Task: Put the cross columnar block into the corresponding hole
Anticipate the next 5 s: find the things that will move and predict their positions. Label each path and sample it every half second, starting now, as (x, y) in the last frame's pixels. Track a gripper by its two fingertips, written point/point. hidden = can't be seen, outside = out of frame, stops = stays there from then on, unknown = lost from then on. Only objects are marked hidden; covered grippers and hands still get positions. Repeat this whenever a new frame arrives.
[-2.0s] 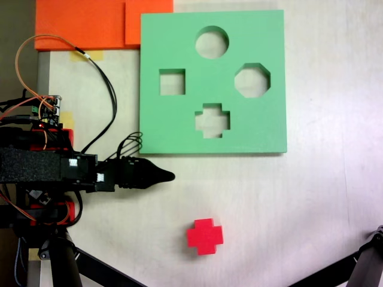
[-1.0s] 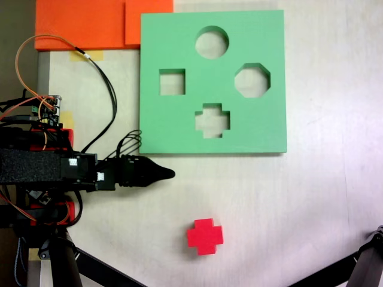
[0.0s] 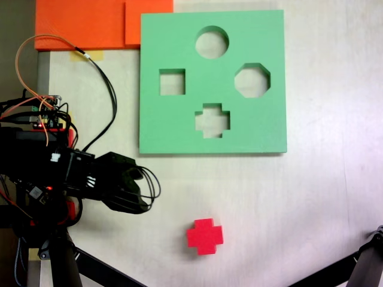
red cross-shaped block: (205, 237) (205, 237) (205, 237) (205, 237) (205, 237) (205, 237) (206, 237) (197, 227) (201, 184) (209, 134) (209, 121)
gripper: (147, 199)/(123, 179) (173, 234)/(145, 200) (202, 259)/(162, 208) (216, 256)/(174, 204) (217, 250)/(177, 202) (211, 242)/(180, 205) (204, 238)/(178, 206) (198, 230)/(172, 200) (198, 195)/(164, 168) (208, 145)/(169, 127) (212, 132)/(174, 118)

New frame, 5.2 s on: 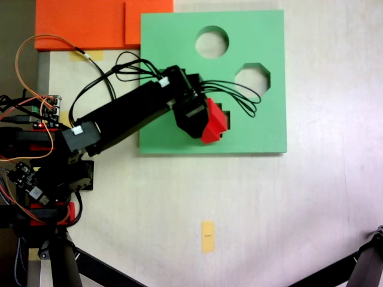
gripper: (212, 131)/(173, 117) (212, 128)/(174, 114) (215, 125)/(177, 111) (216, 125)/(179, 111) (217, 128)/(180, 113) (216, 128)/(180, 113) (218, 135)/(176, 117) (231, 137)/(176, 113) (181, 133)/(127, 121) (167, 188)/(130, 175) (172, 181)/(144, 175)

